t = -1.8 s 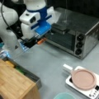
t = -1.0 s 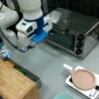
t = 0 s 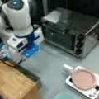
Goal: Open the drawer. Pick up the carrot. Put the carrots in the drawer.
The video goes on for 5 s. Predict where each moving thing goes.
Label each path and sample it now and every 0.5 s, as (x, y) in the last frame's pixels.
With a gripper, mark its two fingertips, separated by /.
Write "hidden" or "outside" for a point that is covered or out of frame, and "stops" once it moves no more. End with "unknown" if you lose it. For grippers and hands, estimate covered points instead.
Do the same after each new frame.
grey drawer: (16, 77) (16, 77) (16, 77) (16, 77) (16, 77) (16, 77) (16, 77) (17, 76) (19, 75) (20, 74) (22, 71)
gripper: (26, 59)/(36, 50) (21, 61)/(32, 53) (20, 62)/(30, 53) (18, 65)/(28, 55) (17, 67)/(28, 58) (19, 69)/(30, 59) (20, 70)/(30, 61) (22, 68)/(32, 59) (25, 66)/(34, 58) (25, 66)/(34, 57) (27, 62)/(36, 54)

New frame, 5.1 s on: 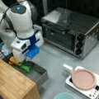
grey drawer: (23, 71) (23, 71) (23, 71) (24, 70) (25, 69) (26, 69) stops
gripper: (28, 61)/(37, 53) (28, 61)/(37, 53) (29, 61)/(38, 53) (30, 61)/(38, 53) (31, 60)/(40, 52) (32, 60)/(40, 52) (32, 60)/(40, 52) (32, 59)/(41, 51) (33, 59)/(42, 51) (34, 59)/(44, 50) (40, 64)/(50, 55)

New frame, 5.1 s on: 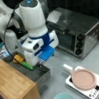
gripper: (41, 65)/(51, 56) (45, 69)/(56, 59) (47, 74)/(57, 64) (49, 79)/(59, 68) (52, 83)/(62, 71) (54, 89)/(64, 77) (54, 96)/(65, 83) outside/(67, 89) outside/(70, 94) outside/(68, 97) outside/(69, 97)

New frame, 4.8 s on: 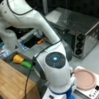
gripper: outside/(68, 97) outside/(69, 97) outside outside outside stops

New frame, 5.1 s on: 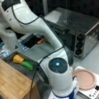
gripper: outside outside outside outside outside outside outside outside outside outside outside/(66, 96)

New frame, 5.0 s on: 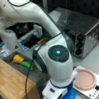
orange toy carrot: hidden hidden hidden hidden hidden (64, 73) (65, 72) (63, 72) (59, 73) (56, 73) (54, 73)
gripper: outside/(66, 96) (62, 96)/(67, 90) (64, 91)/(67, 85) (63, 88)/(65, 81) (63, 83)/(65, 76) (65, 78)/(66, 71) (66, 74)/(67, 68) (65, 74)/(64, 69) (61, 77)/(58, 72) (60, 75)/(57, 70) (58, 75)/(54, 71)

